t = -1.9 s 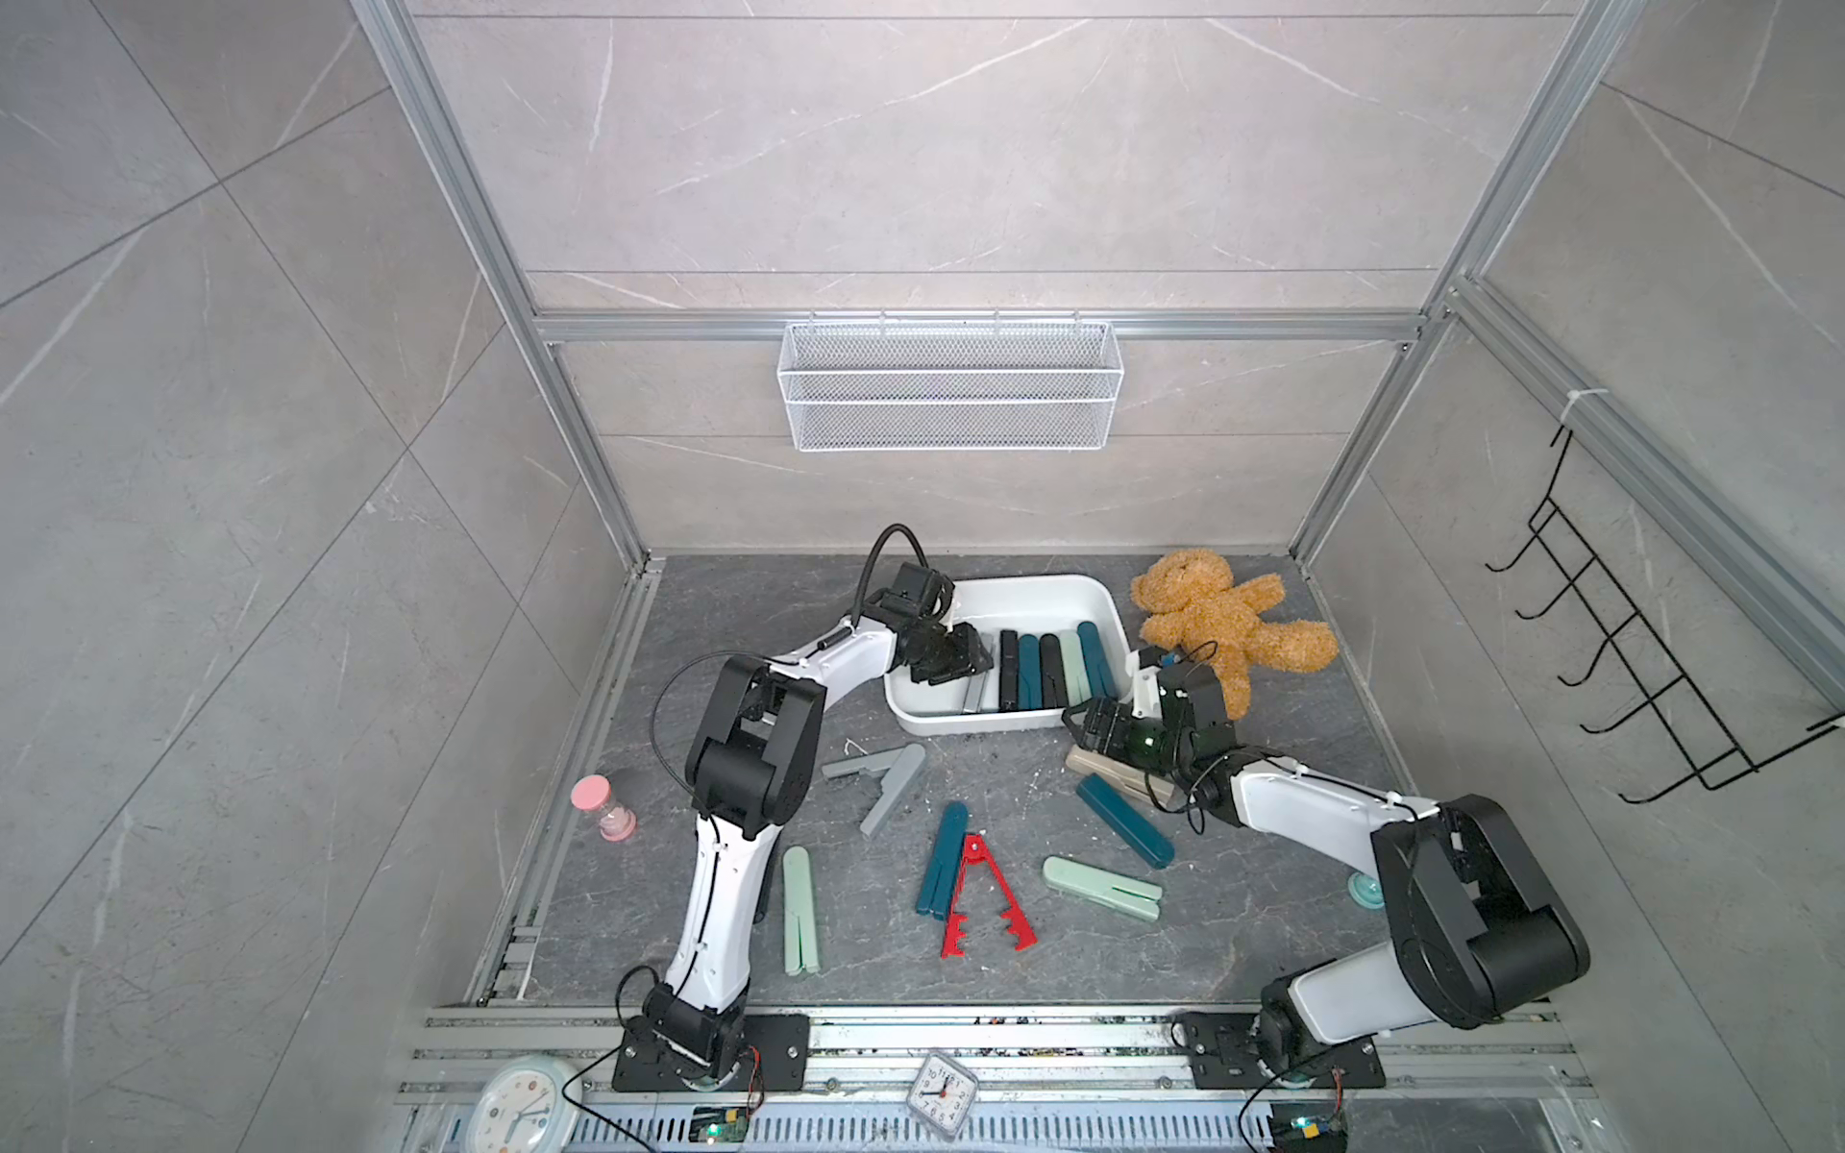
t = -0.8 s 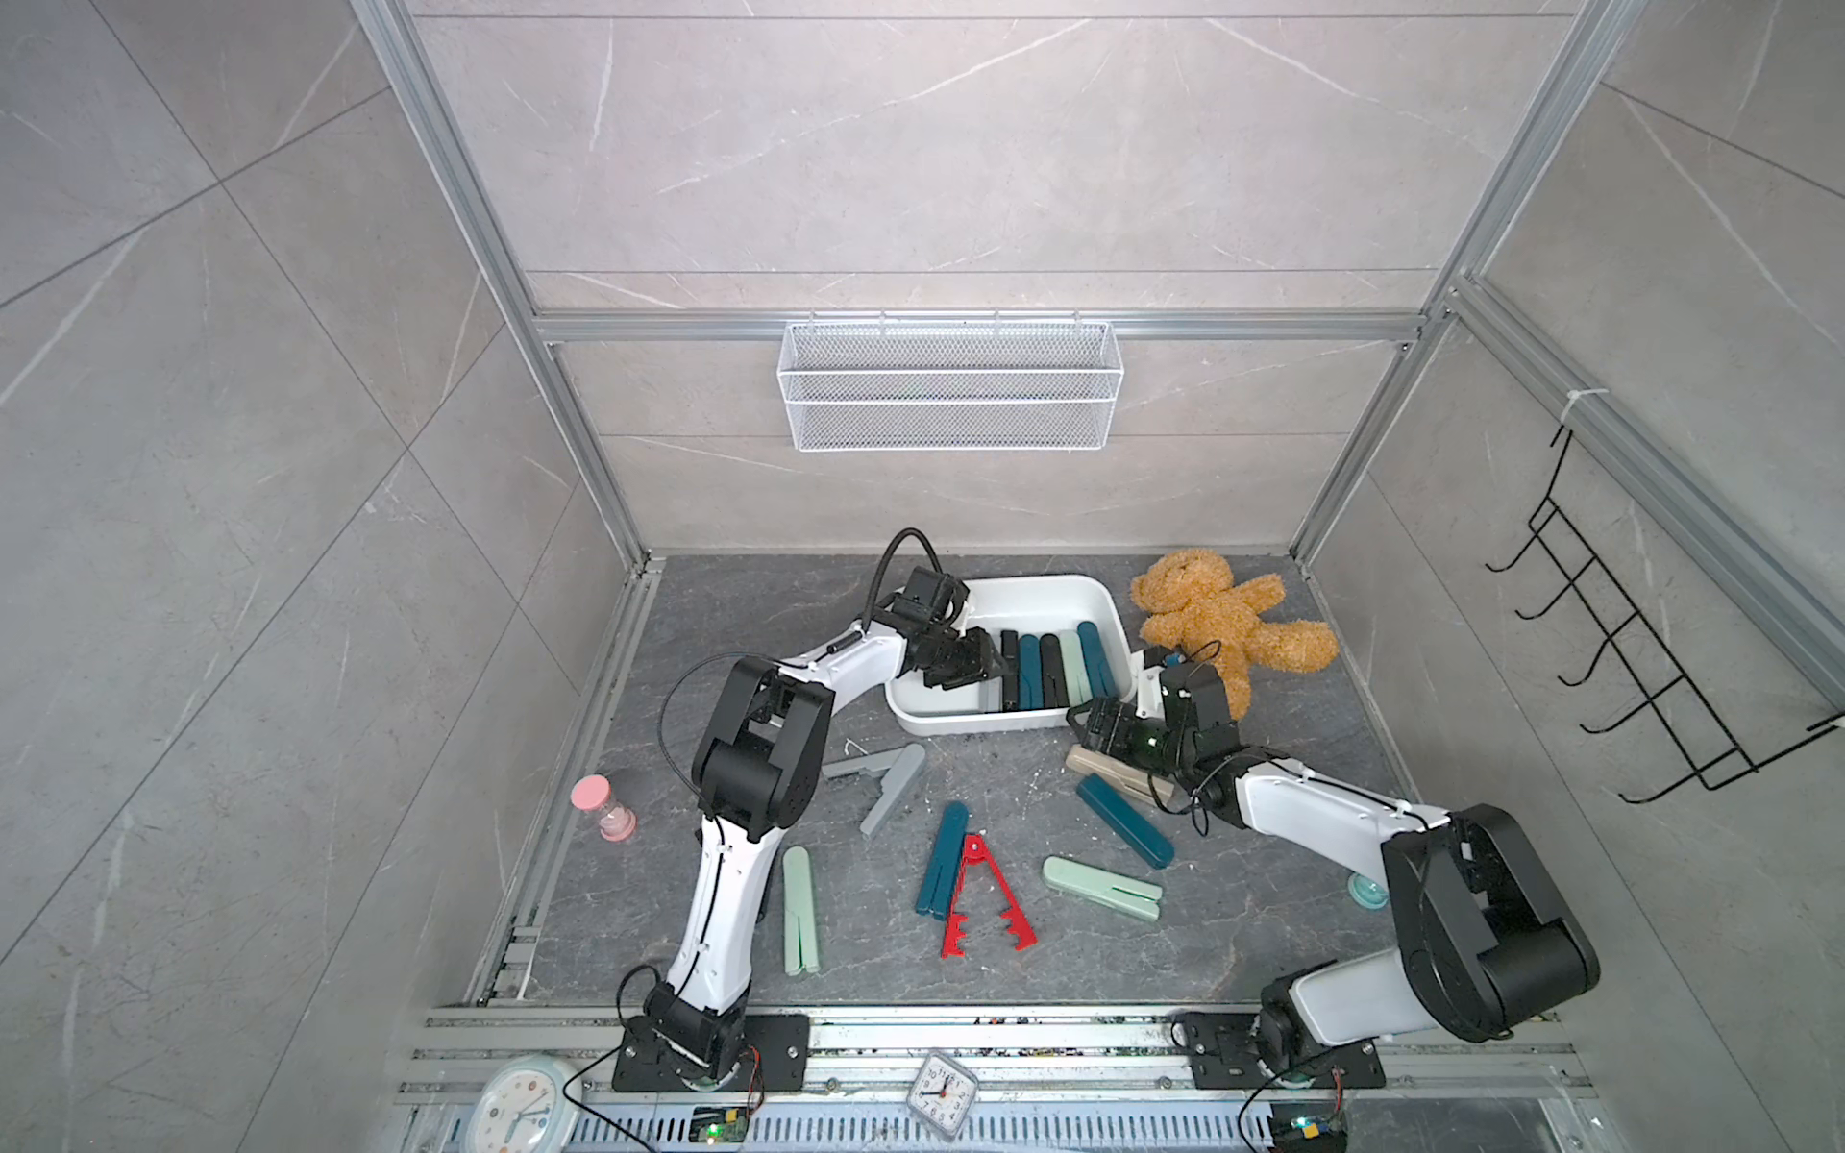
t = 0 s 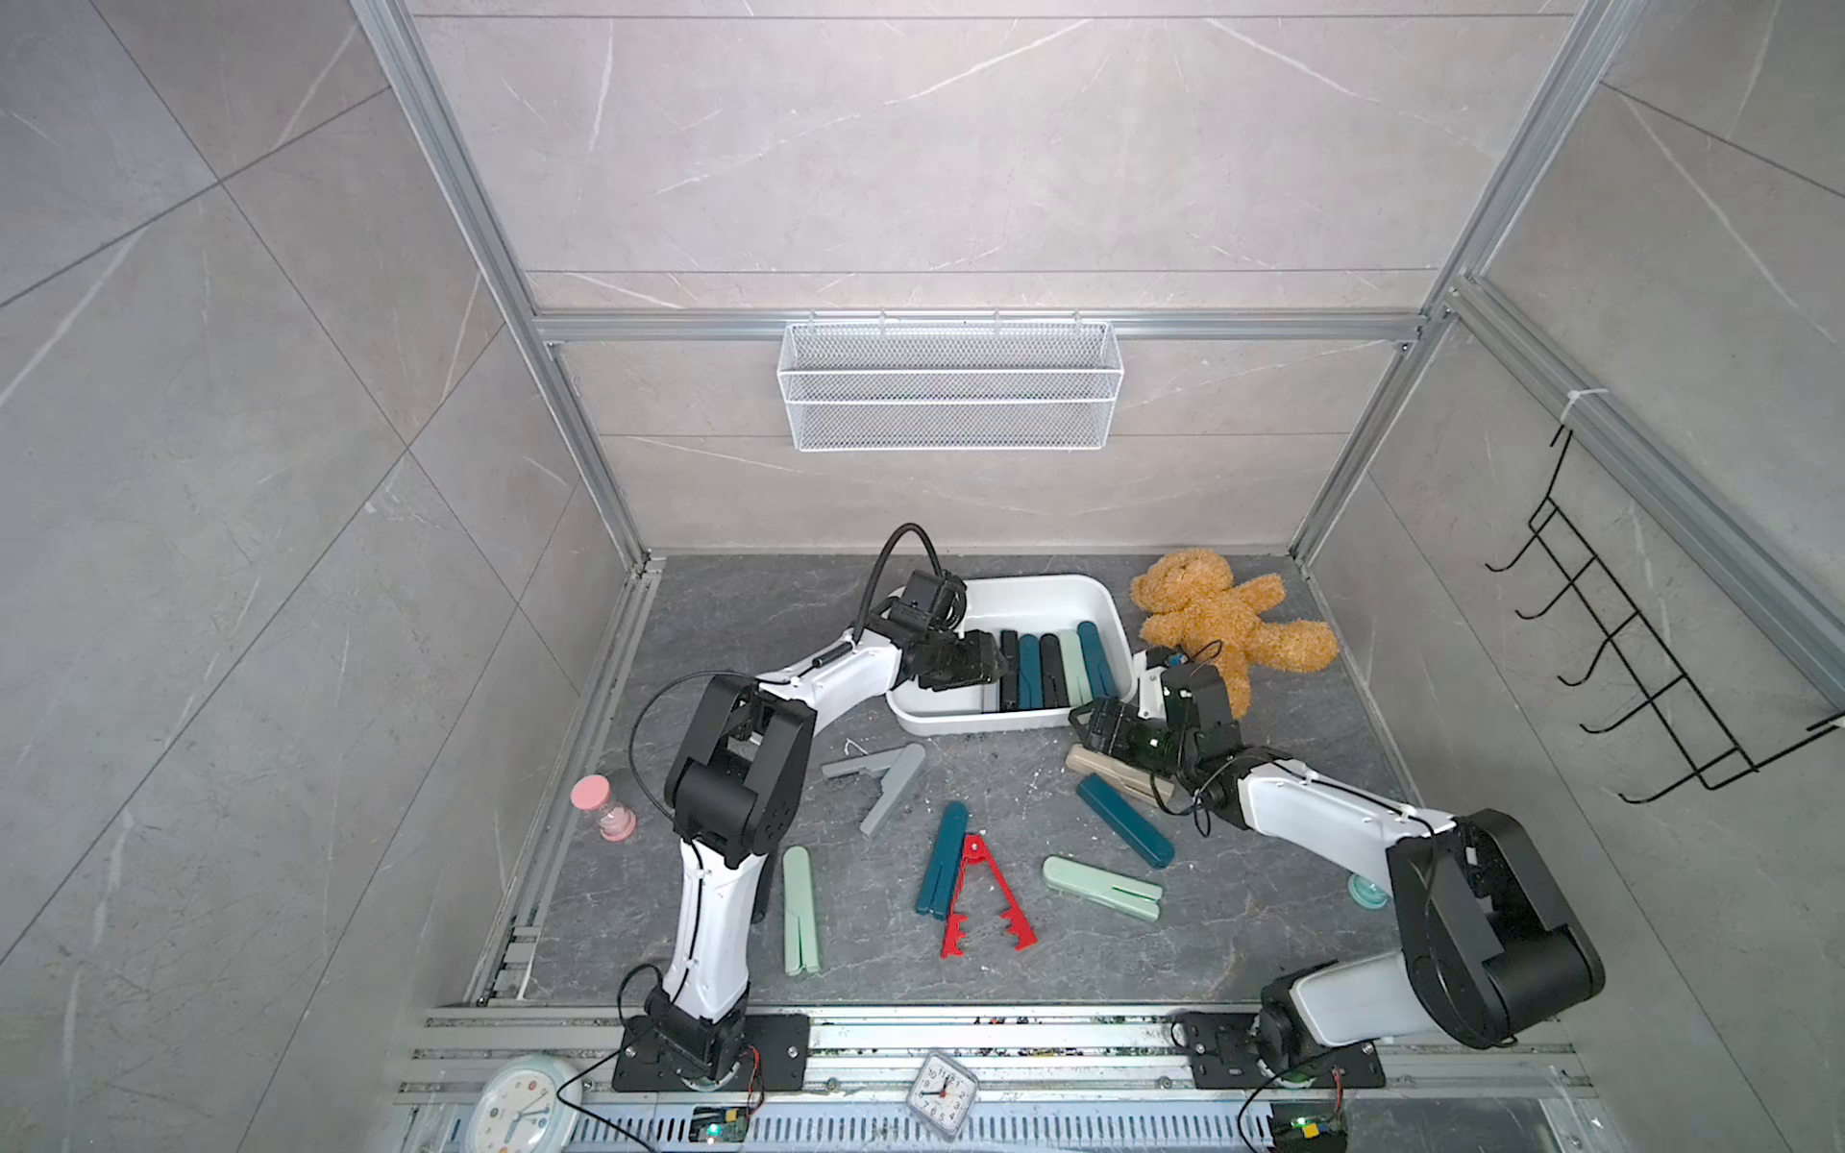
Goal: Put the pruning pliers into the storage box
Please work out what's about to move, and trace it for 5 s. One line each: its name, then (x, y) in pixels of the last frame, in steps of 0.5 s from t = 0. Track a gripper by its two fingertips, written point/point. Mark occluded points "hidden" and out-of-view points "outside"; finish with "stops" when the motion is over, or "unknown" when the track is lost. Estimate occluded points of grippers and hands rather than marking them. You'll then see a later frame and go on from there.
robot's left gripper: (977, 675)/(1008, 669) (974, 680)/(1012, 678) (965, 685)/(1013, 687) (947, 698)/(1008, 705) (915, 716)/(979, 722) (910, 775)/(965, 782) (918, 811)/(962, 819) (918, 832)/(956, 840) (922, 846)/(960, 854) stops

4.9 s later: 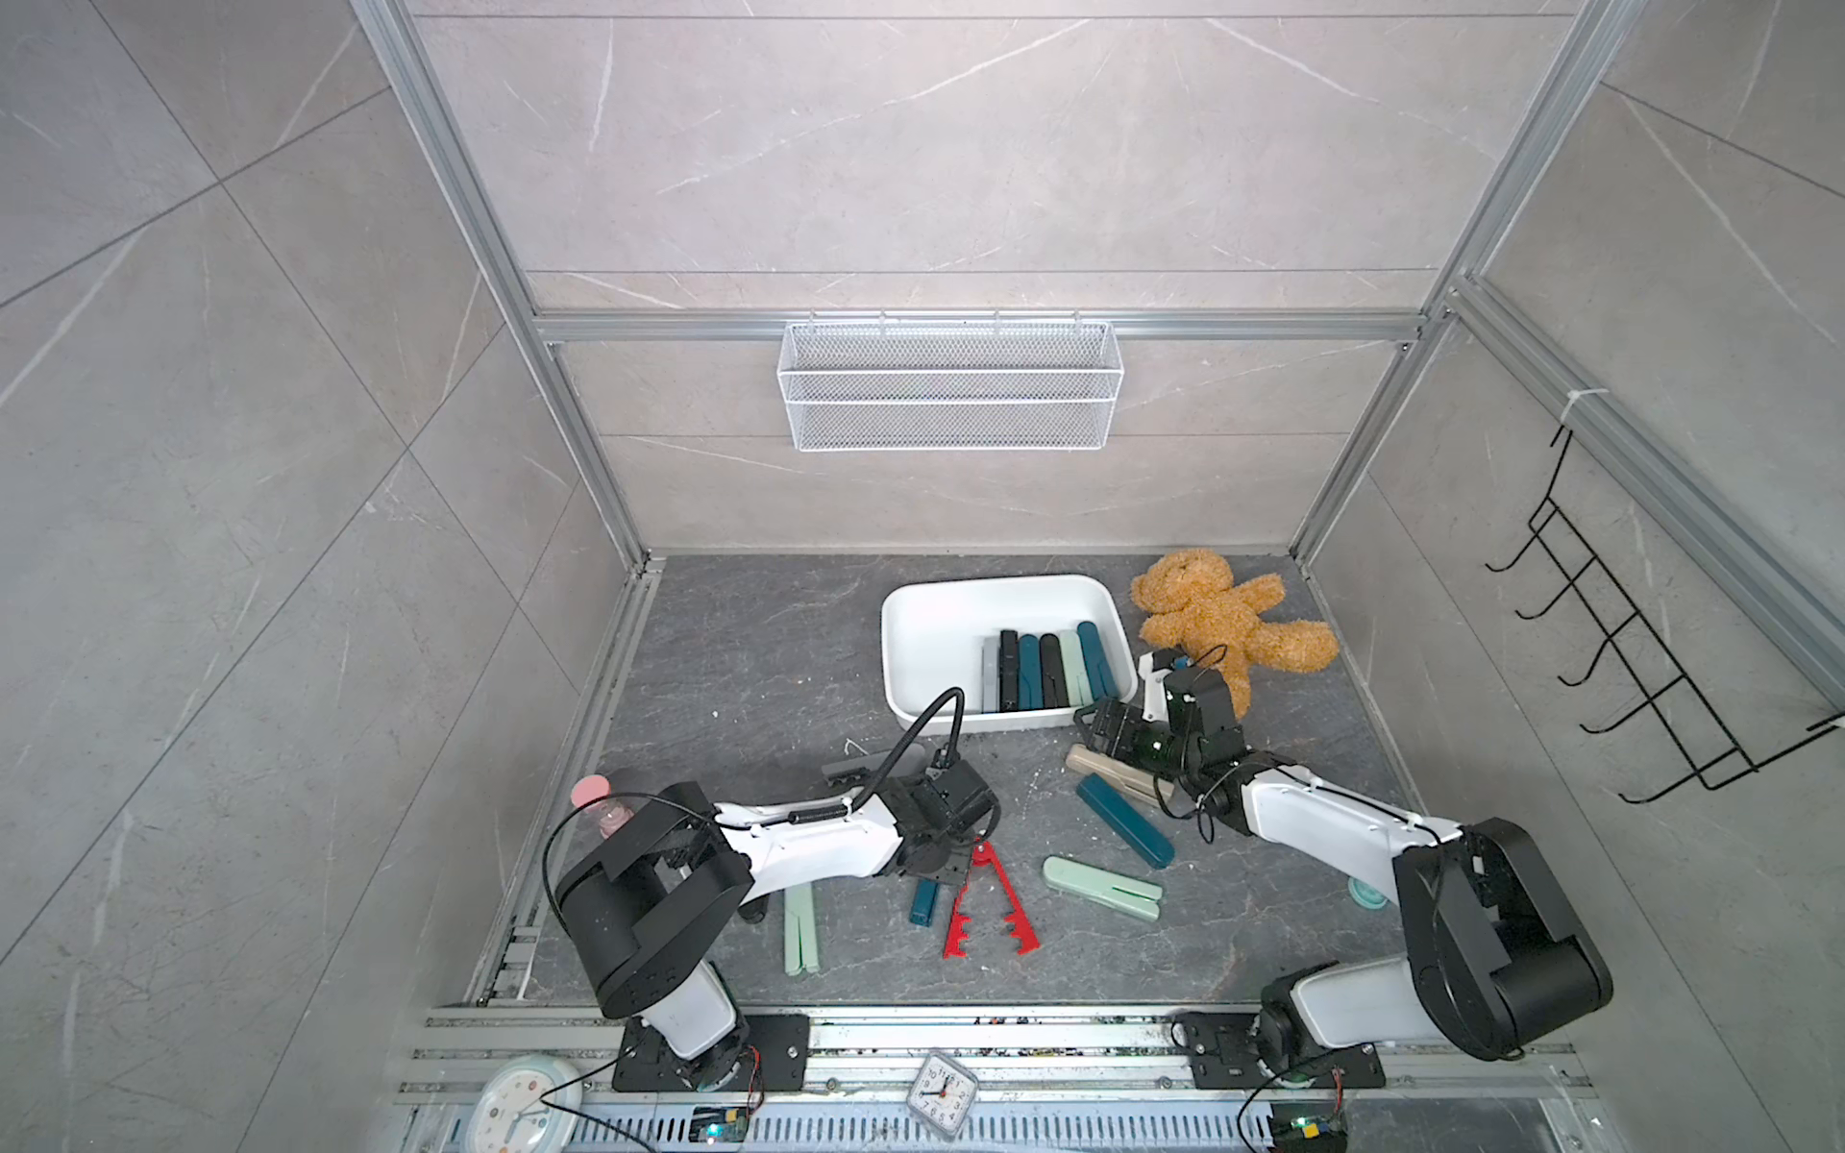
teal pliers: (934, 868) (943, 836) (945, 749) (948, 665) (956, 662) (962, 673) stops
robot's left gripper: (927, 853)/(947, 857) (938, 819)/(958, 824) (938, 734)/(958, 737) (943, 646)/(961, 647) (959, 648)/(976, 649) (962, 673)/(979, 674) (954, 675)/(981, 675) (946, 661)/(978, 660) (935, 654)/(994, 643) (956, 676)/(1010, 656) (968, 687)/(1018, 662)
robot's right gripper: (1076, 716)/(1120, 732) (1076, 716)/(1120, 732) (1063, 681)/(1106, 696) (1044, 625)/(1083, 638) (1053, 633)/(1089, 649) (1065, 649)/(1103, 666) (1072, 648)/(1112, 665) (1072, 640)/(1111, 658) (1073, 636)/(1113, 655) (1081, 640)/(1122, 660) (1088, 642)/(1131, 663)

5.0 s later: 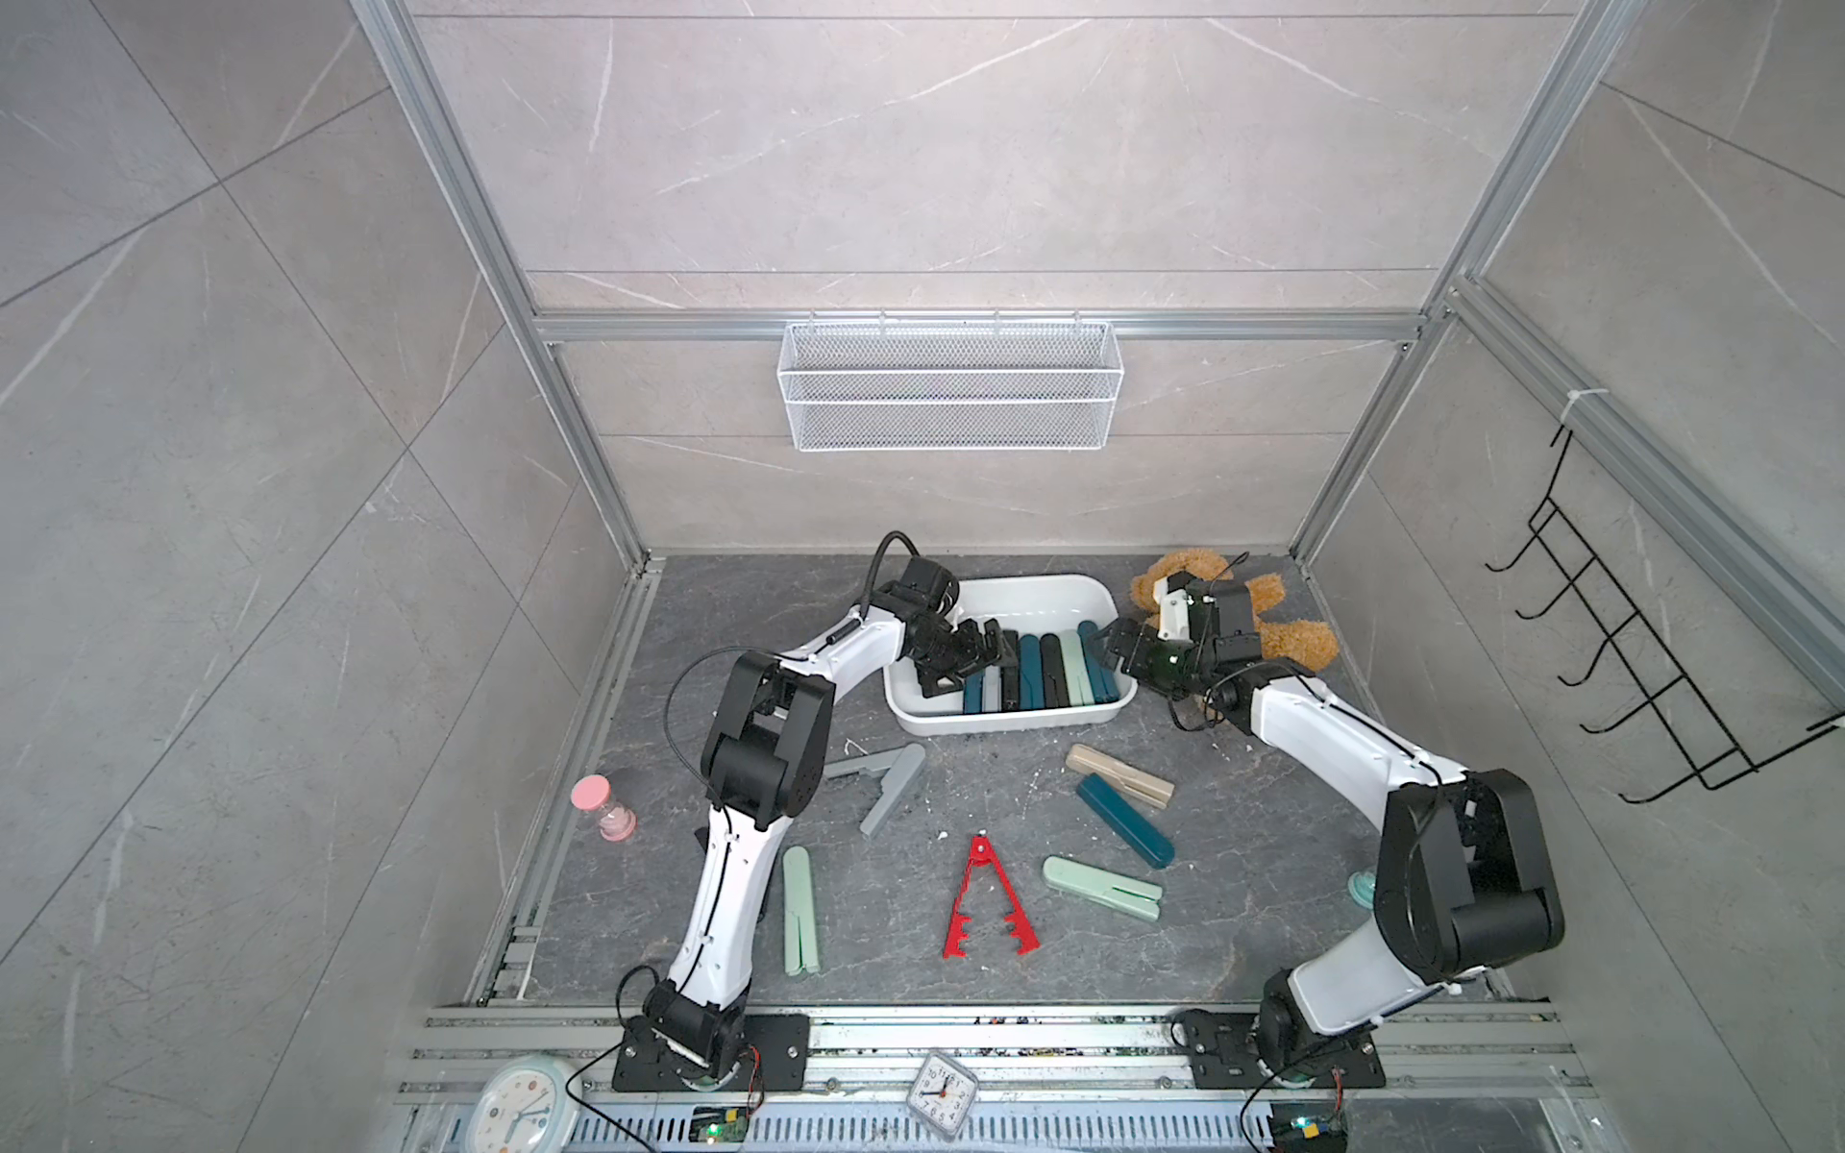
beige pliers: (1118, 775) (1118, 775) (1118, 775) (1118, 775) (1118, 773) (1119, 769) (1125, 764) (1127, 749) (1088, 694) (1025, 648) (949, 636)
robot's left gripper: (968, 687)/(1018, 662) (974, 670)/(1029, 651) (964, 659)/(1022, 647) (952, 655)/(1012, 644) (938, 648)/(998, 636) (935, 647)/(994, 634) (930, 645)/(989, 632) (915, 642)/(975, 627) (889, 649)/(950, 633) (860, 661)/(922, 642) (844, 675)/(905, 652)
robot's right gripper: (1088, 642)/(1131, 663) (1100, 681)/(1145, 697) (1113, 734)/(1160, 741) (1117, 771)/(1153, 760) (1116, 787)/(1143, 771) (1115, 780)/(1131, 770) (1125, 784)/(1140, 774) (1124, 763)/(1140, 753) (1089, 703)/(1106, 697) (1019, 653)/(1035, 654) (931, 641)/(948, 645)

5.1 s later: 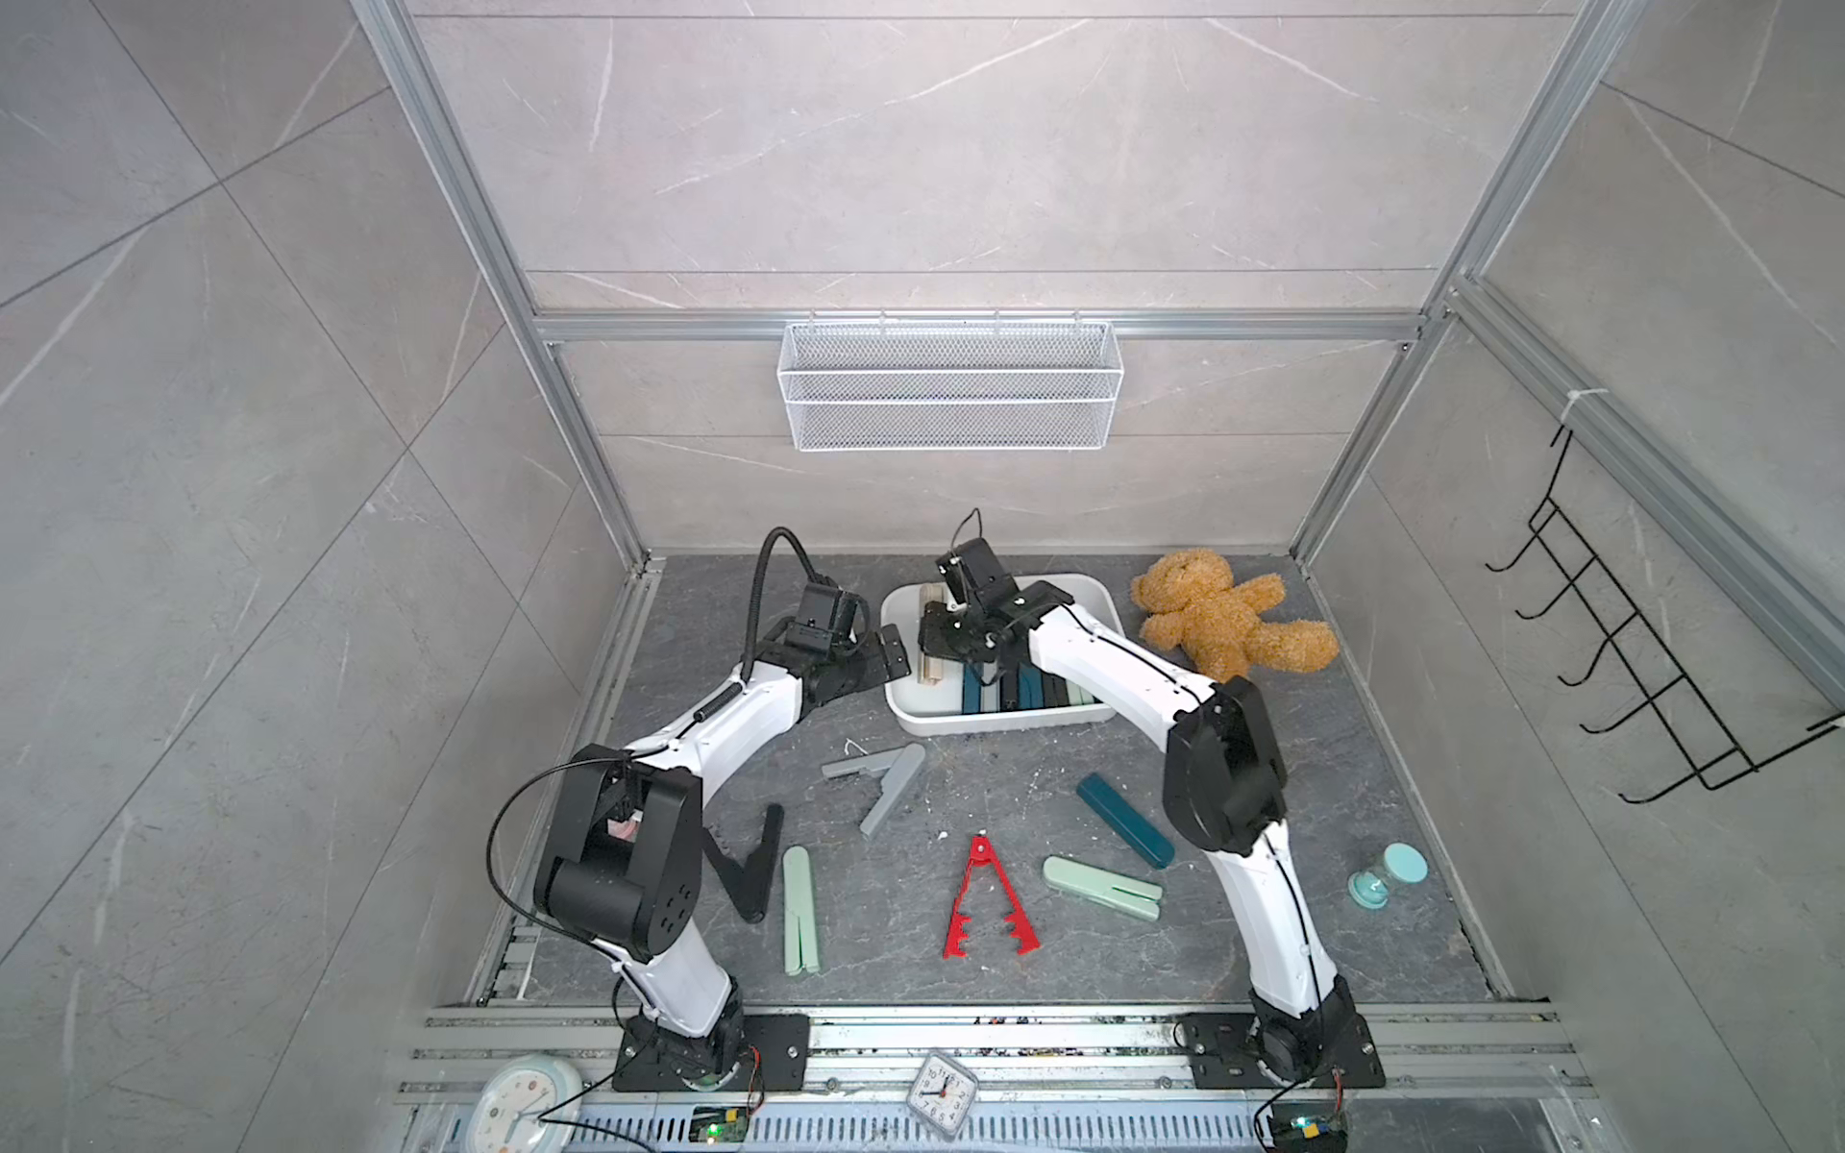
beige pliers: (934, 634) (946, 669) stops
robot's left gripper: (842, 676)/(903, 654) (824, 682)/(885, 658) (824, 684)/(885, 659) (824, 684)/(885, 660) (824, 685)/(885, 660) (824, 685)/(885, 661) (821, 686)/(882, 663) (819, 690)/(882, 669) (841, 728)/(906, 735) (867, 746)/(925, 774) (871, 760)/(920, 786)
robot's right gripper: (922, 639)/(938, 642) (932, 668)/(950, 669) (940, 678)/(960, 679) (939, 691)/(963, 692) (938, 686)/(964, 686) (913, 629)/(938, 631) (912, 666)/(938, 667) (913, 672)/(941, 674) (900, 633)/(940, 635) (898, 584)/(943, 585) (910, 591)/(956, 583)

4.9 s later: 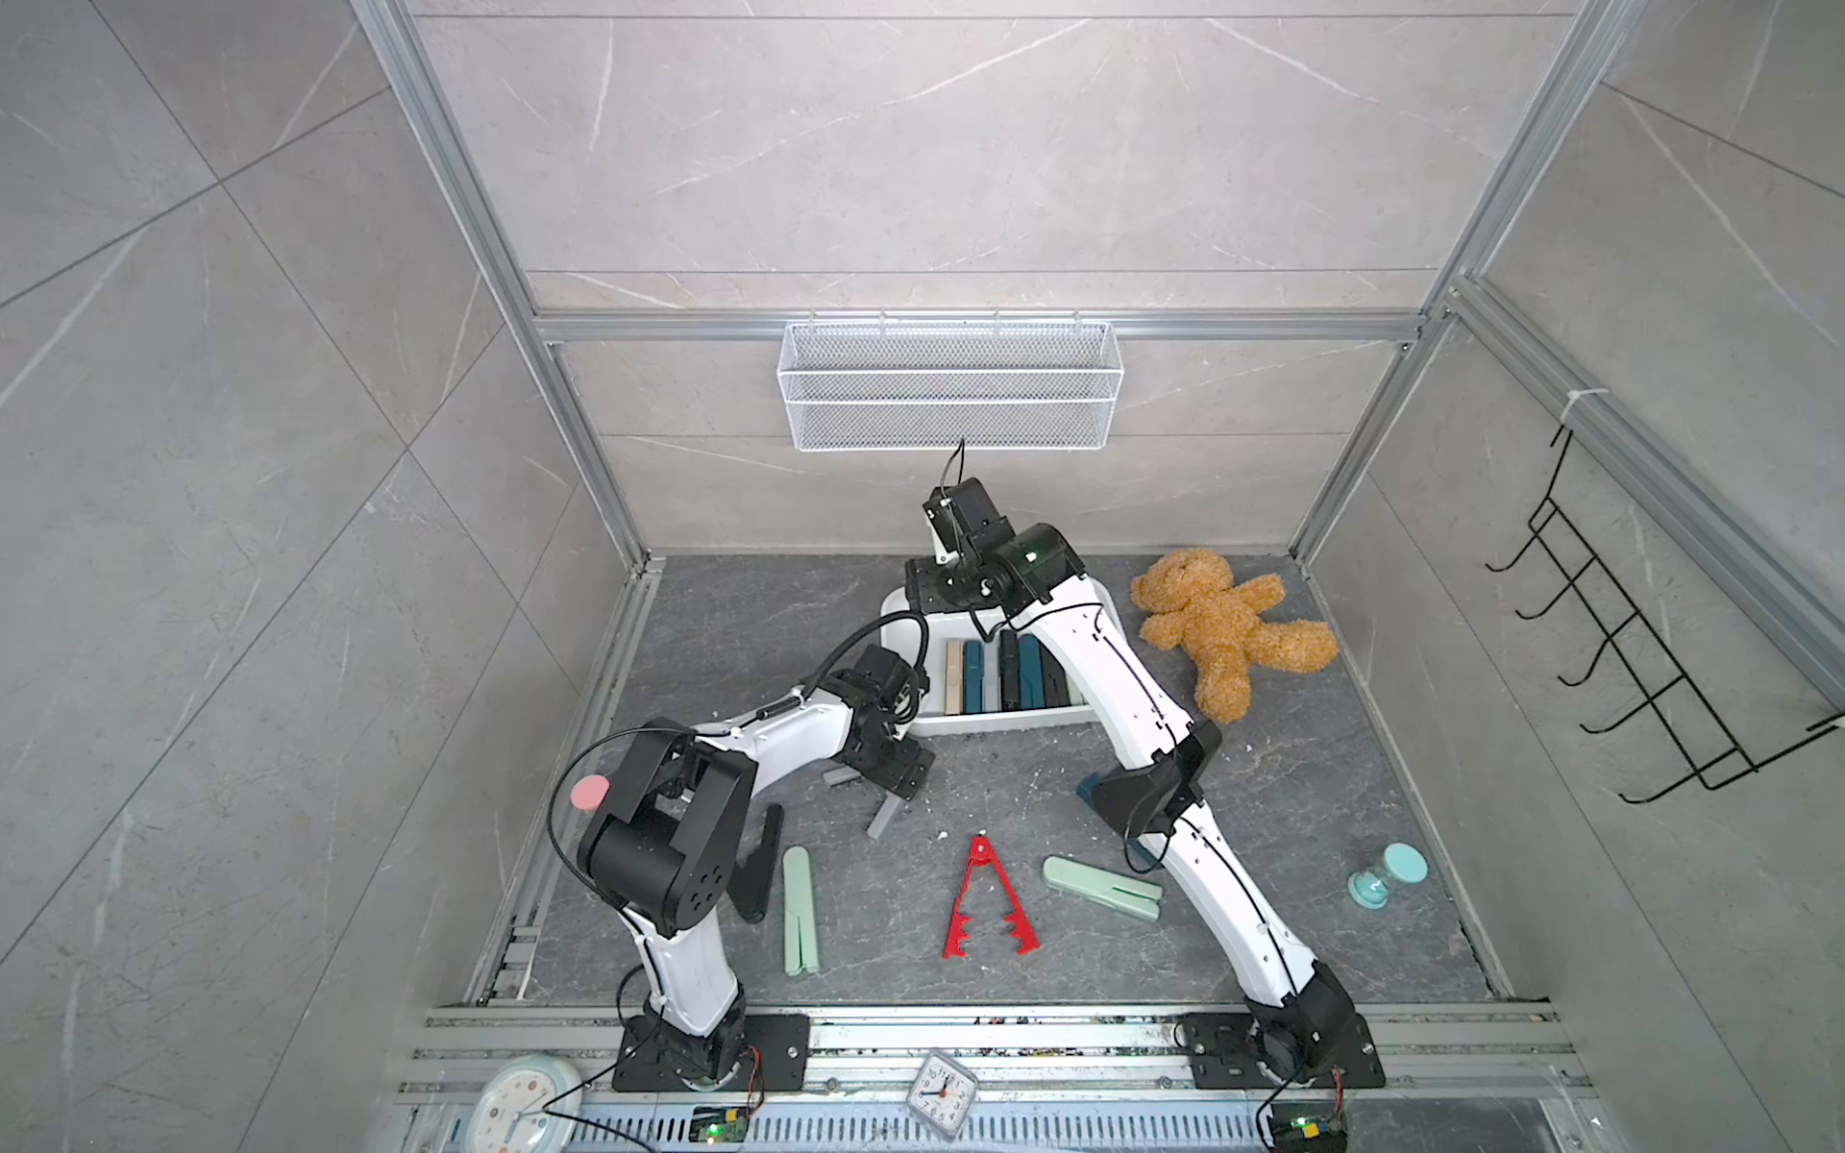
gray pliers with wire latch: (882, 781) (882, 787) (880, 789) (881, 788) (882, 794) (892, 758) (909, 696) (923, 670) stops
robot's left gripper: (869, 758)/(920, 785) (876, 763)/(922, 784) (879, 763)/(922, 778) (881, 764)/(918, 772) (891, 765)/(912, 770) (885, 777)/(907, 779) (914, 653)/(936, 654) (914, 647)/(935, 646) (914, 663)/(934, 662) stops
robot's right gripper: (908, 592)/(953, 588) (957, 554)/(1009, 528) (999, 624)/(1050, 589) (1024, 657)/(1078, 626) (1050, 668)/(1107, 650) (1054, 674)/(1110, 665) (1050, 683)/(1104, 678) stops

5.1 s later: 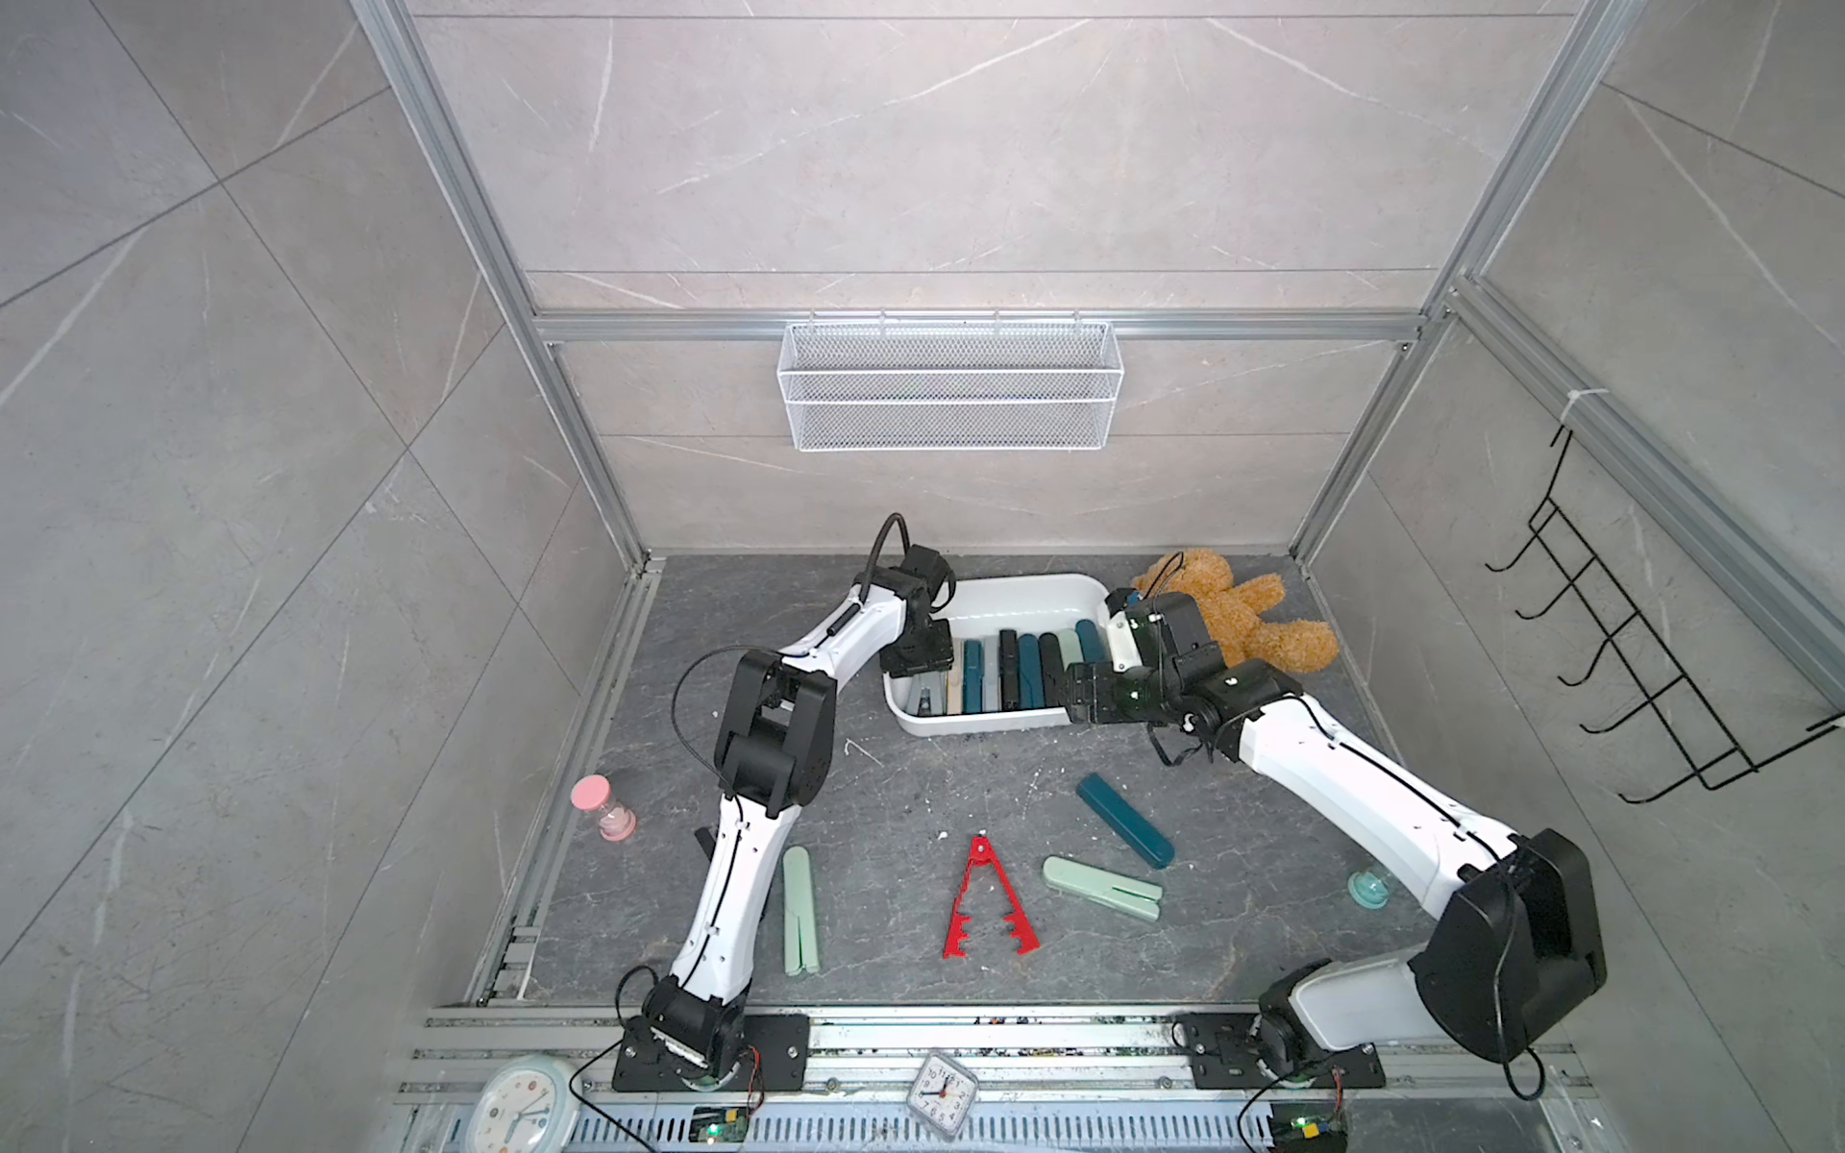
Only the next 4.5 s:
robot's left gripper: (917, 673)/(945, 668) (917, 673)/(939, 669) (918, 674)/(937, 671) (922, 674)/(942, 669) (915, 664)/(945, 657) (916, 668)/(944, 661) (914, 659)/(948, 650) (905, 639)/(960, 628) (887, 624)/(952, 611) (883, 621)/(949, 610)
robot's right gripper: (1058, 690)/(1113, 688) (1065, 690)/(1121, 688) (1069, 693)/(1126, 692) (1076, 695)/(1133, 696) (1077, 693)/(1133, 694) (1080, 691)/(1136, 694) (1083, 696)/(1140, 698) (1094, 751)/(1147, 740) (1108, 797)/(1152, 785) (1103, 816)/(1146, 807)

